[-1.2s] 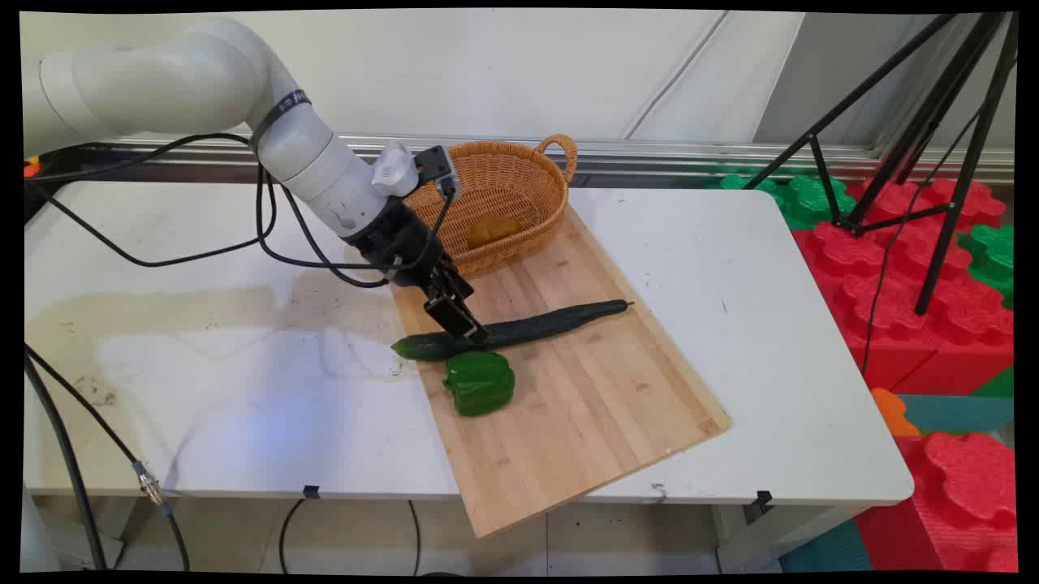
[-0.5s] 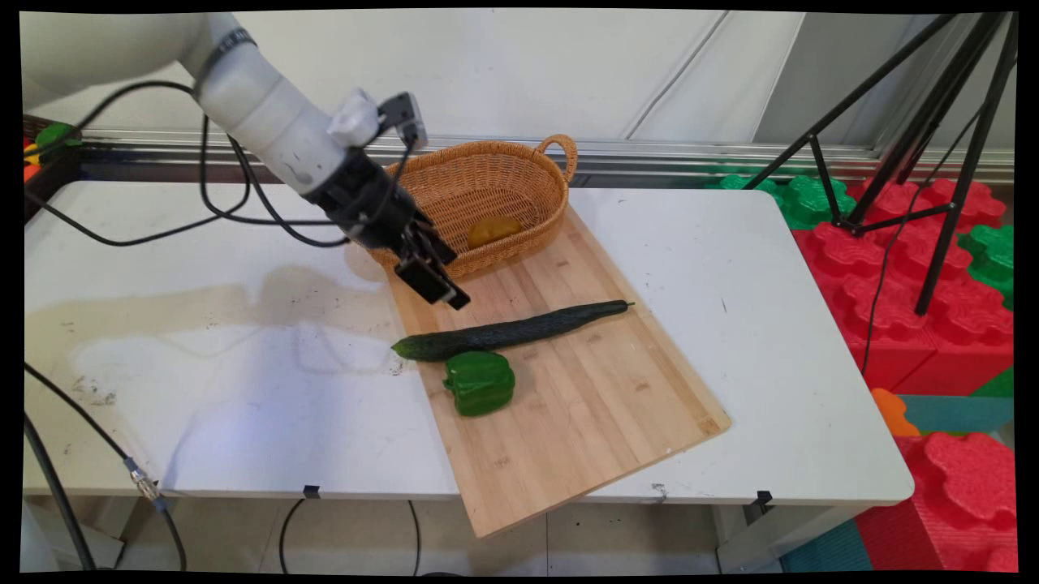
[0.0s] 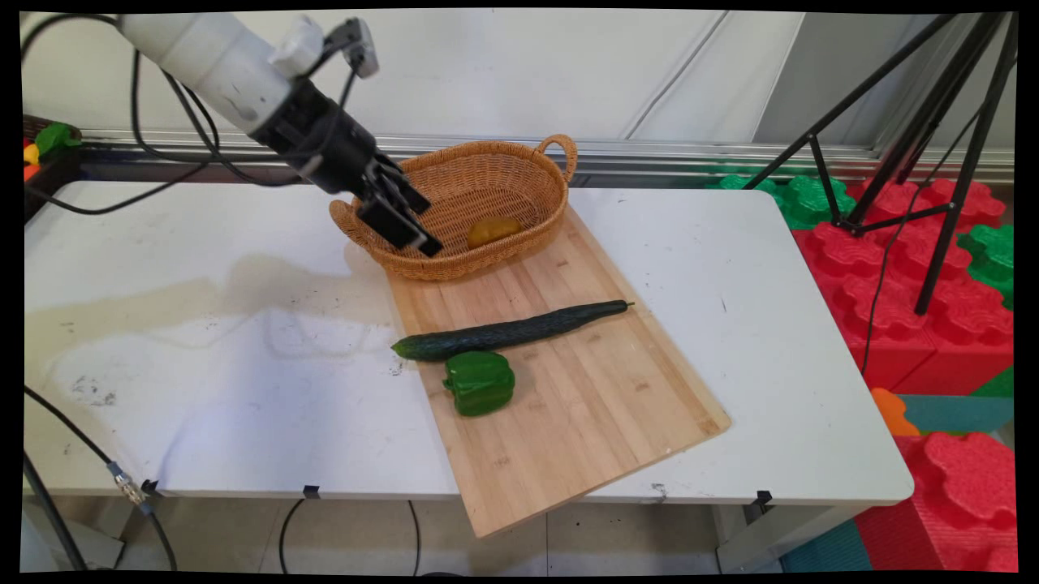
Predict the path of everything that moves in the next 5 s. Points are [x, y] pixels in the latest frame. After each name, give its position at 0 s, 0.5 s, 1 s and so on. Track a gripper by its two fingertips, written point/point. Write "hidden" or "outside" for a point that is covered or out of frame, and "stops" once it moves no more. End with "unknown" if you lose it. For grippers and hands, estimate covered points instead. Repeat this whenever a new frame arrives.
black robot gripper: [435, 250]/[425, 208] [408, 219]/[398, 177] [417, 209]/[406, 170] [428, 200]/[416, 163] [443, 204]/[430, 170] [460, 219]/[447, 189] [477, 233]/[464, 207] [483, 240]/[471, 215] stops

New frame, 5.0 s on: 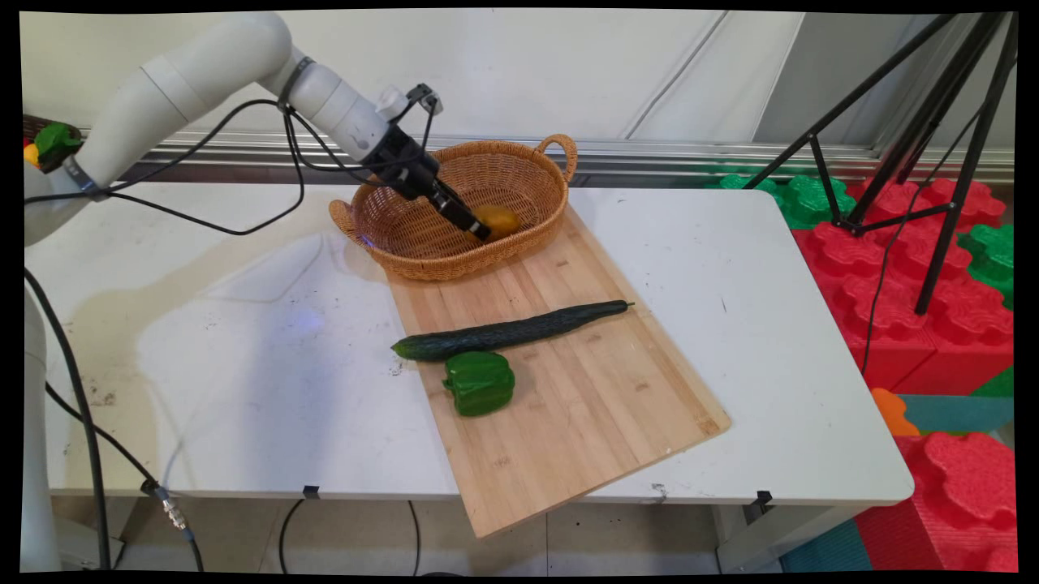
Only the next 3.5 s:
yellow-brown potato: [492, 222] [478, 204] [486, 213] [494, 223] [503, 234] [535, 287] [556, 330] [570, 357]
black robot gripper: [485, 235]/[477, 219] [469, 217]/[461, 198] [473, 228]/[466, 204] [479, 240]/[472, 212] [485, 253]/[479, 221] [518, 306]/[511, 272] [540, 350]/[534, 316] [554, 376]/[547, 344]

